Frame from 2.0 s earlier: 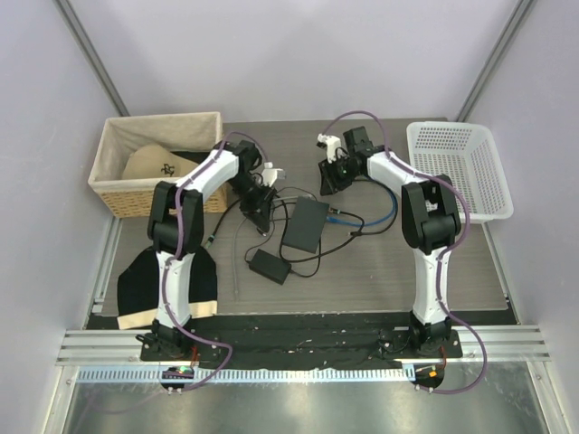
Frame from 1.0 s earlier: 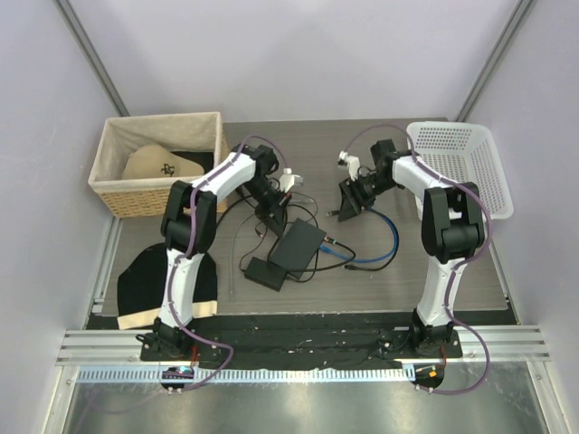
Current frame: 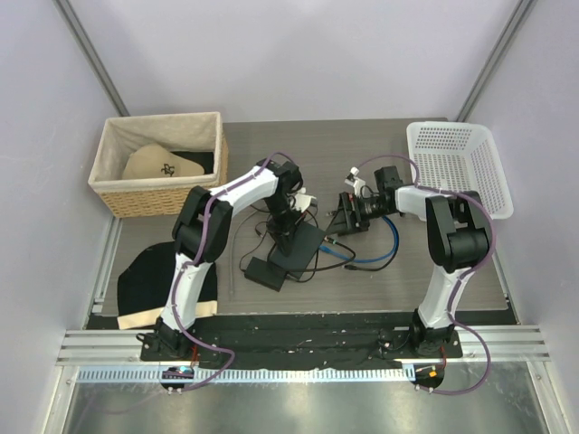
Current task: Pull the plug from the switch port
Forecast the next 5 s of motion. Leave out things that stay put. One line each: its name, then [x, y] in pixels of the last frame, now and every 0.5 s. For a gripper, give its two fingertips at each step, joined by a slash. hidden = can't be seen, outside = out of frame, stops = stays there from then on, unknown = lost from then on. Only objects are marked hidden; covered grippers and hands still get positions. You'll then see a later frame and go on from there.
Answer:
long black cable: [284, 236] [284, 236] [284, 236] [284, 236] [284, 236] [284, 236] [284, 237] [285, 239] [284, 234] [279, 222] [278, 219]
robot's left gripper: [288, 254]/[288, 254] [287, 256]/[287, 256] [287, 256]/[287, 256] [287, 256]/[287, 256] [287, 256]/[287, 256] [287, 256]/[287, 256] [287, 256]/[287, 256] [287, 256]/[287, 256] [282, 228]/[285, 229] [301, 187]/[312, 198] [316, 203]/[329, 216]
robot's right gripper: [327, 232]/[339, 234] [328, 229]/[335, 231] [327, 236]/[332, 238] [326, 240]/[330, 242] [326, 242]/[329, 244] [327, 243]/[329, 245] [329, 246]/[331, 248] [332, 252]/[335, 253] [337, 221]/[340, 221] [320, 179]/[324, 179] [309, 172]/[313, 172]

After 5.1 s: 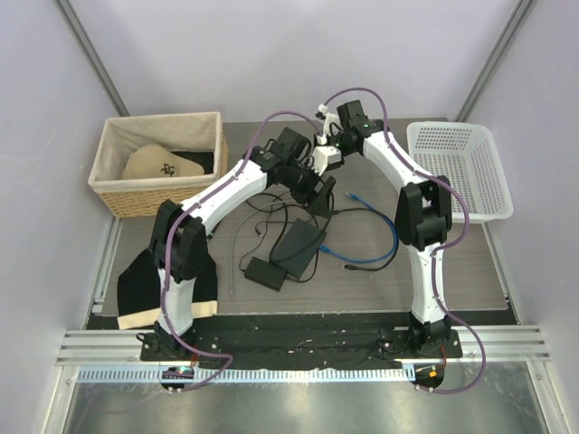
long black cable: [278, 218] [276, 216] [276, 215] [275, 214] [274, 214] [266, 211] [250, 210] [249, 216] stops
robot's left gripper: [315, 202]/[328, 214] [315, 199]/[327, 202] [319, 202]/[329, 203] [322, 199]/[328, 197] [325, 201]/[328, 200] [300, 196]/[300, 196] [266, 178]/[266, 178] [249, 160]/[265, 172] [288, 195]/[288, 195] [273, 239]/[273, 239] [280, 237]/[280, 237]
robot's right gripper: [309, 172]/[313, 172] [309, 168]/[313, 168] [307, 166]/[311, 165] [307, 163]/[312, 162] [304, 165]/[308, 164] [309, 164]/[332, 155] [327, 199]/[349, 194] [330, 211]/[351, 206] [334, 235]/[344, 232] [330, 239]/[335, 238] [319, 217]/[326, 215]

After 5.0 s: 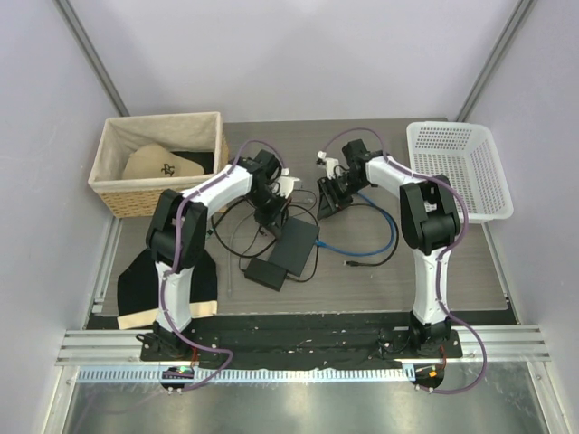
robot's left gripper: [280, 237]/[280, 237] [289, 236]/[289, 236] [302, 239]/[302, 239] [302, 242]/[302, 242] [303, 242]/[303, 242] [303, 243]/[303, 243] [303, 243]/[303, 243] [303, 243]/[303, 243] [303, 243]/[303, 243] [296, 243]/[296, 243] [296, 243]/[296, 243]
robot's right gripper: [319, 217]/[326, 215] [326, 236]/[335, 236] [325, 240]/[331, 241] [322, 242]/[327, 245] [314, 241]/[317, 243] [314, 240]/[317, 243] [314, 241]/[317, 243] stops

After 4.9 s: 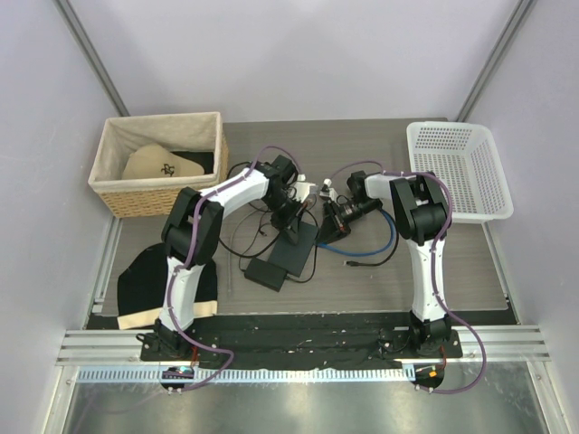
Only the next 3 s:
blue ethernet cable: [365, 229] [365, 229] [365, 229] [368, 230] [375, 221] [373, 172] [369, 179]
short black cable: [372, 233] [372, 233] [372, 233] [372, 233] [378, 227] [384, 191] [385, 179]
robot's left gripper: [296, 243]/[296, 243] [296, 243]/[296, 243] [296, 243]/[296, 243] [297, 243]/[297, 243] [296, 238]/[296, 238] [283, 197]/[283, 197] [271, 199]/[271, 199]
robot's right gripper: [317, 244]/[318, 245] [318, 244]/[319, 245] [318, 245]/[319, 245] [323, 249]/[324, 250] [336, 234]/[337, 233] [335, 157]/[337, 156] [327, 167]/[345, 157]

